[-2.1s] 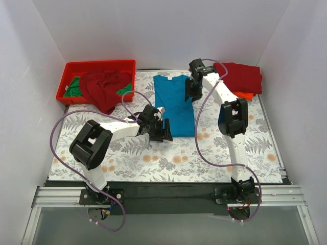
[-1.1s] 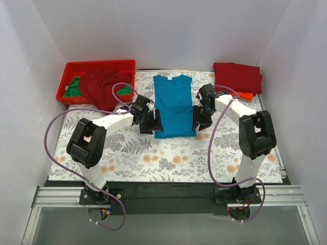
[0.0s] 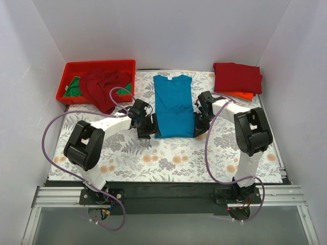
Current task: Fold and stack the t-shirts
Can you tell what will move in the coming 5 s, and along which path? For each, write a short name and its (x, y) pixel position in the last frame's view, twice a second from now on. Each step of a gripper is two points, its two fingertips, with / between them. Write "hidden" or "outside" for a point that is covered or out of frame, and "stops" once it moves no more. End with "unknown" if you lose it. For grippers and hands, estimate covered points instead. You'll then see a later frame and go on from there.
teal t-shirt: (174, 106) (174, 106) (174, 106) (174, 106) (173, 107) (173, 110) (172, 117) (174, 124) (176, 125) (177, 122) (177, 121)
robot's left gripper: (154, 140)/(160, 132) (155, 138)/(159, 133) (156, 136)/(159, 133) (160, 136)/(160, 136) (158, 137)/(158, 137) (155, 139)/(155, 139) (153, 145)/(153, 145) (154, 149)/(154, 149) (158, 140)/(158, 140) (161, 121)/(161, 121) (160, 114)/(160, 114)
robot's right gripper: (194, 136)/(195, 136) (194, 136)/(194, 136) (194, 136)/(194, 136) (194, 136)/(194, 136) (195, 137)/(196, 137) (197, 138)/(198, 138) (197, 139)/(198, 139) (200, 151)/(200, 151) (199, 138)/(200, 138) (200, 115)/(200, 115) (195, 102)/(195, 102)

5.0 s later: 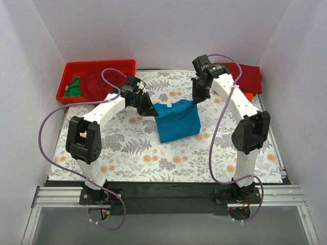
robot's left gripper: (160, 114)/(160, 114) (158, 111)/(158, 111) (158, 109)/(158, 109) (156, 109)/(156, 109) (155, 99)/(159, 86) (150, 110)/(155, 97) (156, 118)/(163, 107) (155, 121)/(160, 115) (158, 119)/(159, 118) (159, 119)/(160, 119) (160, 120)/(162, 117)
robot's right gripper: (195, 102)/(195, 102) (193, 100)/(193, 100) (193, 96)/(193, 96) (190, 98)/(190, 98) (182, 89)/(195, 90) (184, 94)/(196, 95) (188, 110)/(199, 111) (190, 111)/(200, 112) (188, 113)/(197, 115) (181, 112)/(189, 114) (182, 115)/(183, 115)

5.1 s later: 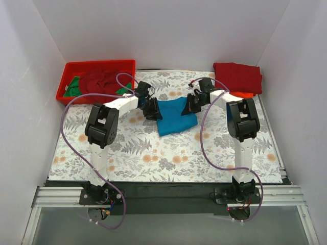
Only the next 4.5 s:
teal t-shirt: (176, 116) (191, 110) (203, 97) (212, 84) (219, 76) (228, 68) (231, 71) (230, 76) stops
robot's left gripper: (160, 120)/(163, 117) (157, 119)/(160, 115) (154, 127)/(157, 123) (151, 131)/(154, 127) (150, 132)/(153, 128) (148, 138)/(151, 134) (148, 139)/(150, 134) (147, 134)/(150, 130) (145, 119)/(148, 114) (133, 108)/(136, 101)
robot's right gripper: (183, 114)/(183, 114) (200, 107)/(200, 107) (214, 86)/(214, 86) (221, 76)/(222, 76) (226, 66)/(227, 66) (239, 62)/(239, 62) (242, 63)/(242, 63) (246, 65)/(264, 67) (235, 63)/(256, 64) (205, 105)/(223, 104)

